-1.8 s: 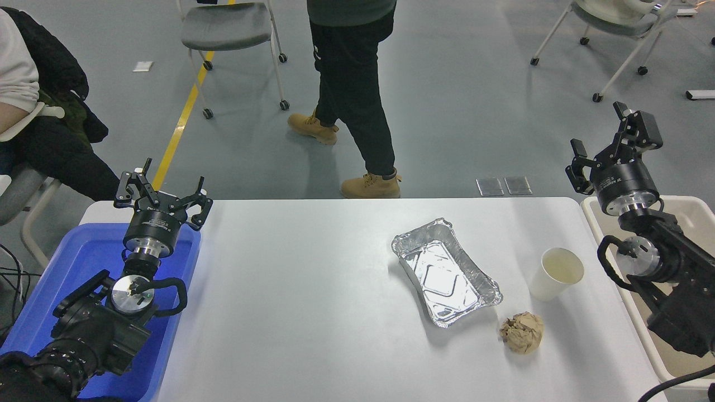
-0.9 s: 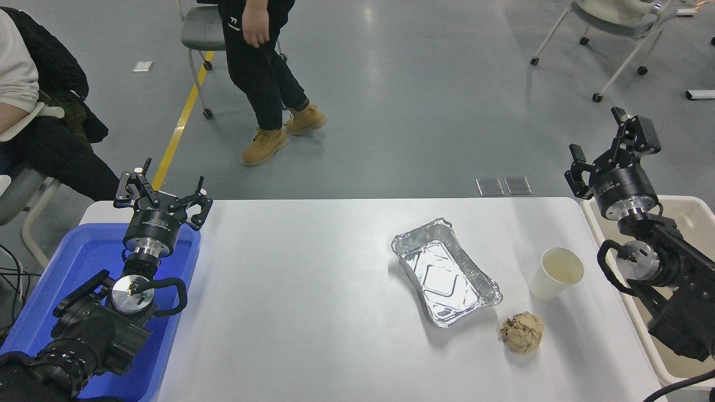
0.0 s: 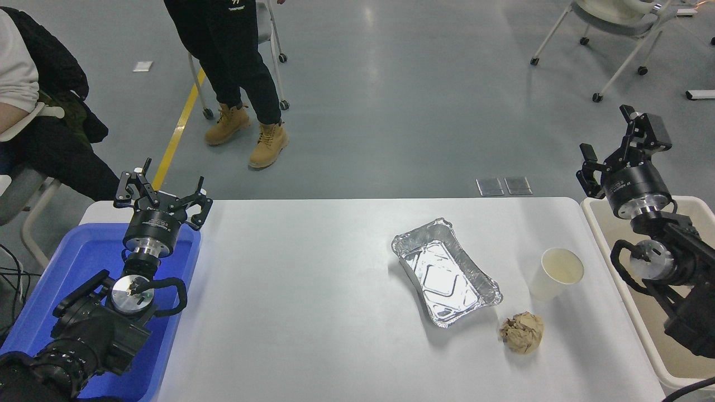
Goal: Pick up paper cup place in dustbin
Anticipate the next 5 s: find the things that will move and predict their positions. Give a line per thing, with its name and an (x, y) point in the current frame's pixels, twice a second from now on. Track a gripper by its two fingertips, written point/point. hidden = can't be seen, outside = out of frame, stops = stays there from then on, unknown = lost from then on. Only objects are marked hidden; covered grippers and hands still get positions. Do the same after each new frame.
robot's right gripper: (622, 109)/(585, 144) (628, 90)/(602, 131) (608, 91)/(622, 127) (590, 106)/(633, 123) (550, 126)/(601, 132) (537, 156)/(591, 159) (530, 199)/(585, 201) (524, 215)/(579, 216) (540, 226)/(593, 229) (552, 243)/(600, 246) (561, 264)/(607, 268)

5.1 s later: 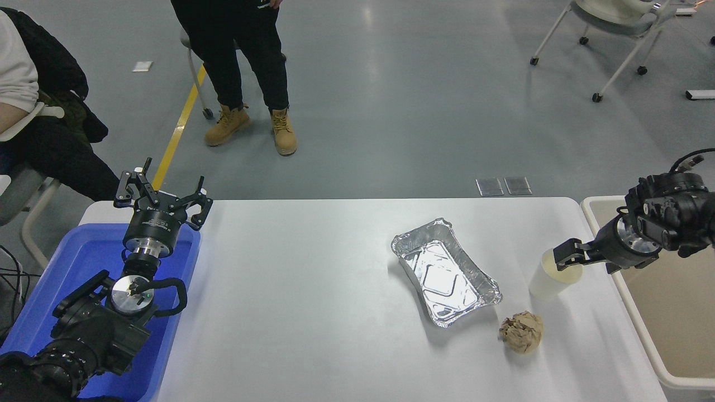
white paper cup: (556, 274) (556, 274) (556, 271) (563, 250) (578, 198) (595, 143) (613, 123) (640, 147) hidden hidden (690, 301)
robot's right gripper: (562, 268)/(608, 271) (569, 275)/(588, 276) (574, 276)/(574, 276) (576, 248)/(576, 248) (597, 193)/(597, 193) (621, 134)/(621, 134) (632, 123)/(632, 123) (676, 154)/(676, 154) outside outside (708, 272)/outside

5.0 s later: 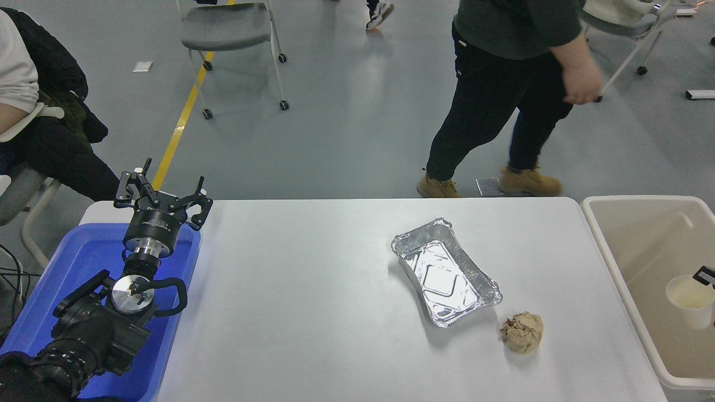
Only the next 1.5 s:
robot's right gripper: (708, 272)/outside (702, 245)/outside (617, 142)/(658, 168) (572, 133)/(624, 147)

